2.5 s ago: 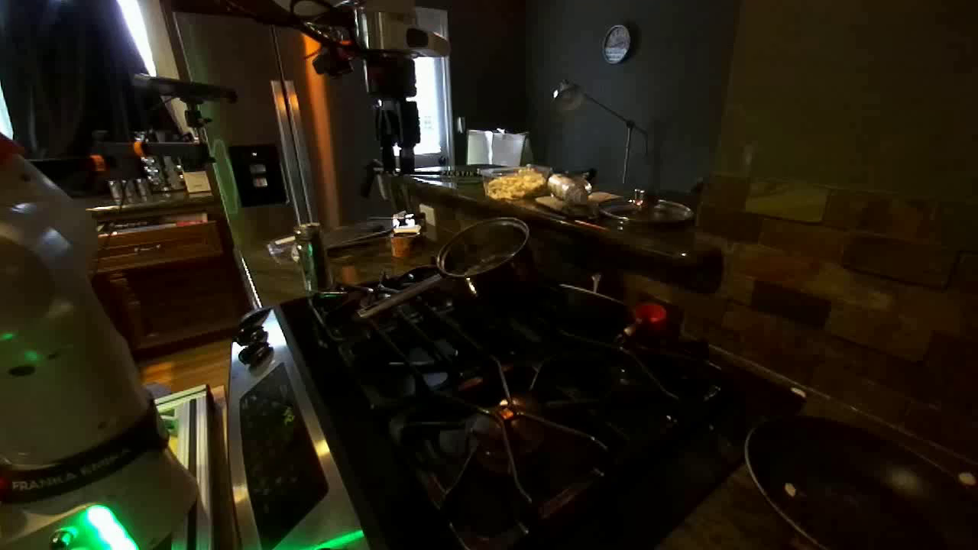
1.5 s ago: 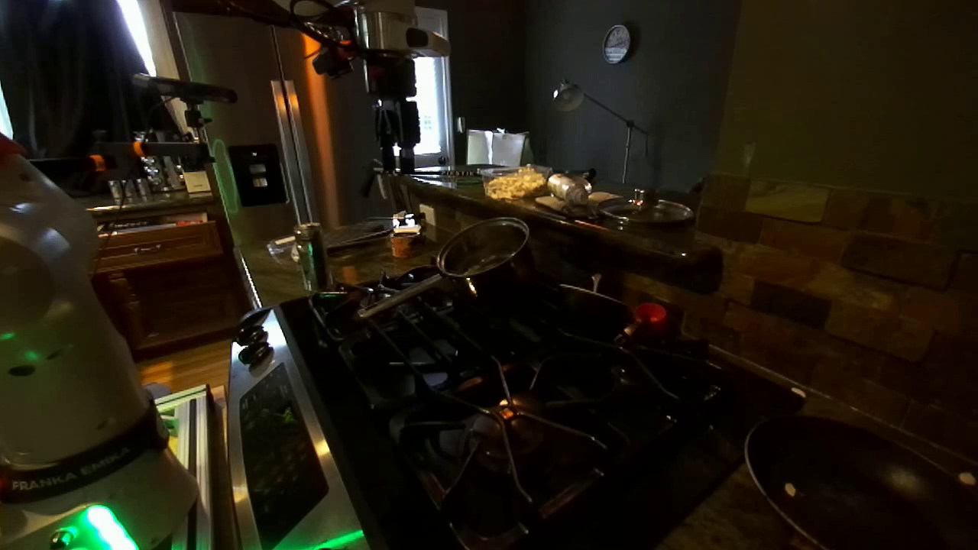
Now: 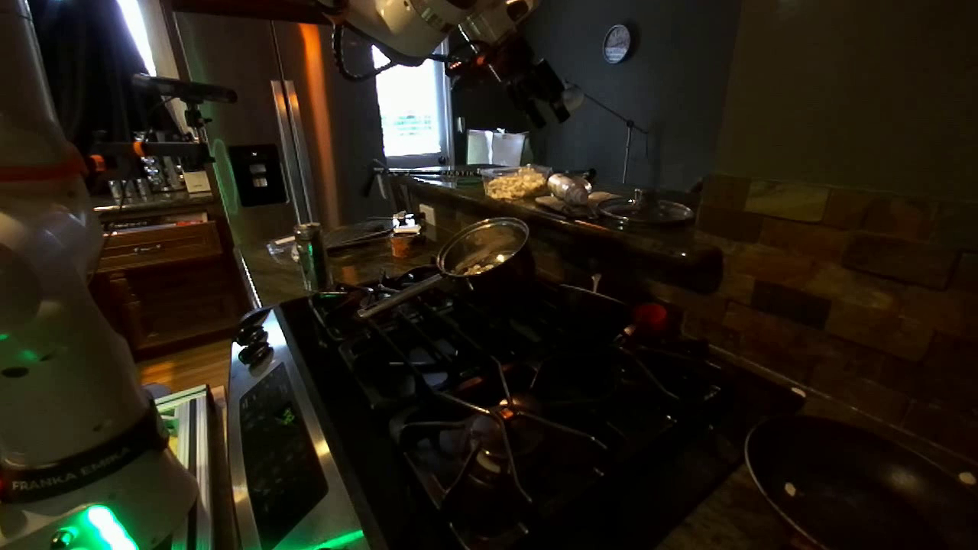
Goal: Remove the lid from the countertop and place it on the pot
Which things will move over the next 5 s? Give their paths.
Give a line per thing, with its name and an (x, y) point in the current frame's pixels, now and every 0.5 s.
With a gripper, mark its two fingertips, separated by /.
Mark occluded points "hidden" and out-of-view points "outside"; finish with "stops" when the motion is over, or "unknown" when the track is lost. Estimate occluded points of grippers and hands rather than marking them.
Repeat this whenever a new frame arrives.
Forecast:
gripper: (567, 119)/(544, 126) (576, 121)/(552, 129) (608, 163)/(578, 167) (633, 165)/(602, 170) (642, 197)/(612, 195) (647, 184)/(620, 179) (659, 199)/(634, 194) (668, 186)/(660, 185) (659, 176)/(654, 176) (661, 179)/(645, 178) (671, 182)/(641, 181)

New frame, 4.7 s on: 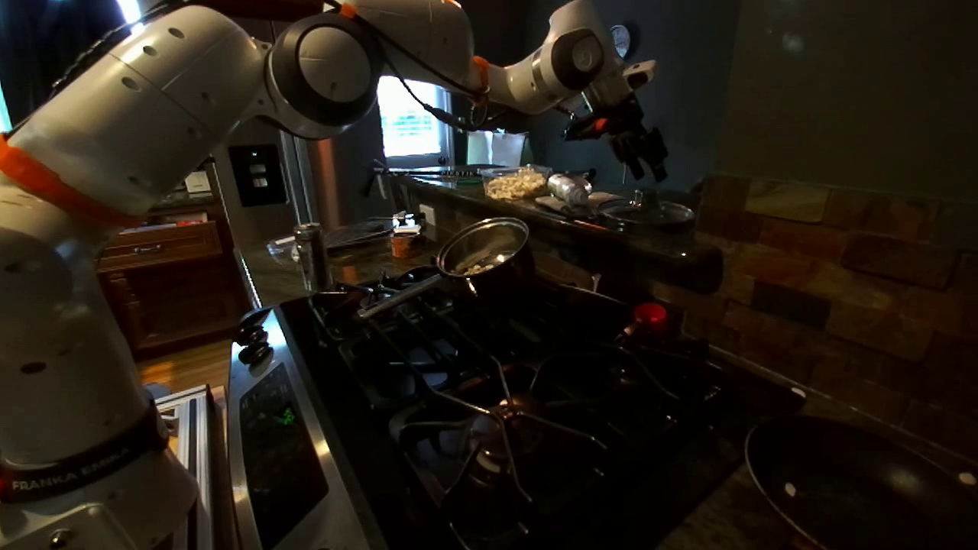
gripper: (664, 178)/(643, 178) (672, 186)/(641, 184) (655, 196)/(628, 192) (652, 202)/(634, 199) (647, 193)/(646, 193) (658, 184)/(650, 182) (657, 195)/(637, 187) (665, 192)/(641, 183) (681, 186)/(656, 181) stops

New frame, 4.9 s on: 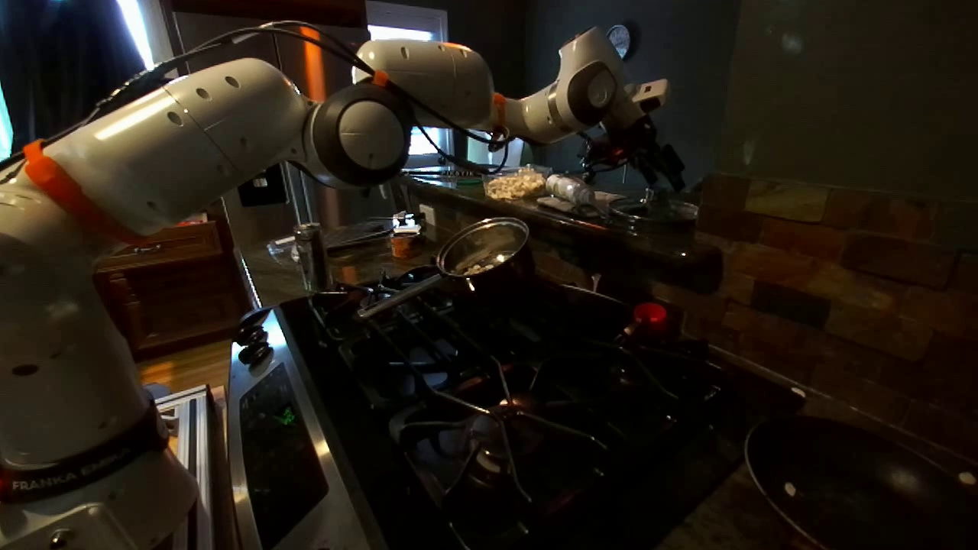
glass lid: (654, 209) (654, 209) (654, 209) (654, 209) (655, 209) (664, 195) (666, 174) (664, 133) (630, 118) (628, 115) (627, 102)
gripper: (681, 188)/(656, 182) (678, 195)/(652, 191) (667, 198)/(644, 193) (669, 200)/(652, 196) (669, 197)/(657, 193) (677, 183)/(665, 179) (679, 161)/(666, 158) (678, 114)/(662, 114) (644, 100)/(628, 101) (643, 100)/(626, 101) (643, 86)/(626, 87)

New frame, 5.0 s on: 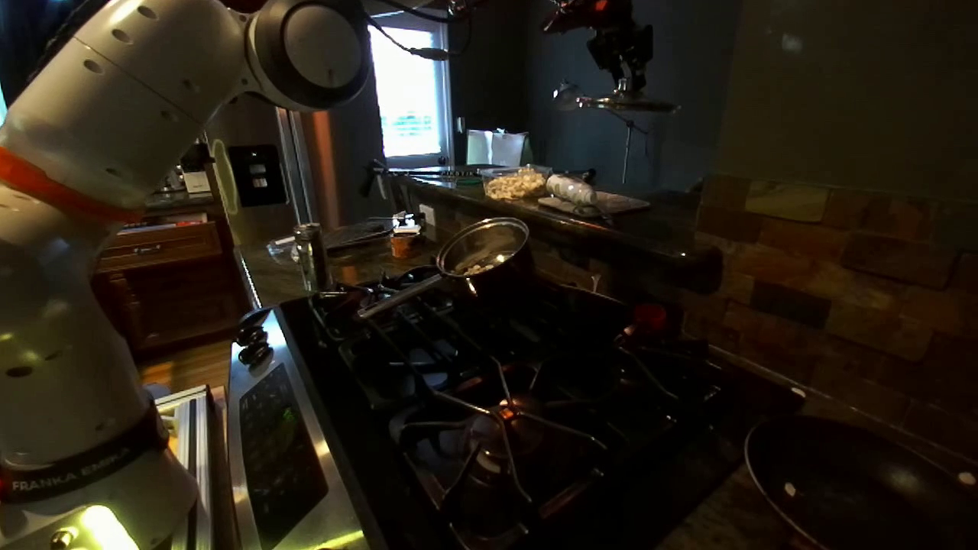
glass lid: (627, 102) (601, 78) (598, 53) (649, 40) (706, 75) (714, 124) (714, 186) (726, 334) (747, 364) (794, 415) (848, 441)
gripper: (643, 86)/(626, 87) (618, 63)/(599, 62) (616, 35)/(595, 36) outside/(644, 13) (725, 40)/(702, 50) (735, 88)/(715, 92) (734, 150)/(716, 149) (738, 304)/(727, 286) (747, 321)/(736, 301) (793, 401)/(783, 374) (872, 416)/(856, 388)

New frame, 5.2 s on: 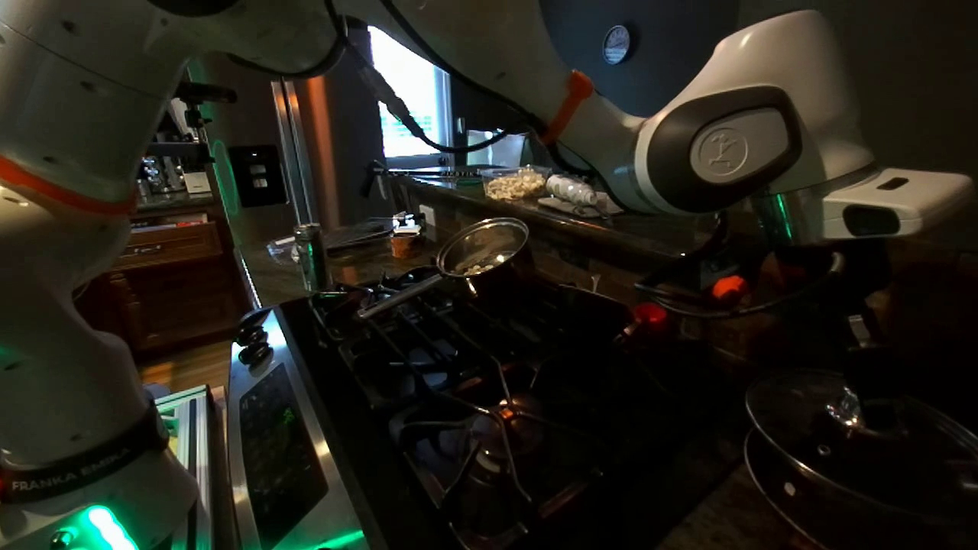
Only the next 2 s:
glass lid: (868, 443) (871, 470) (873, 492) stops
gripper: (881, 422)/(864, 394) (898, 461)/(881, 432) (888, 476)/(872, 447) (912, 437)/(881, 390) (798, 308)/(757, 279)

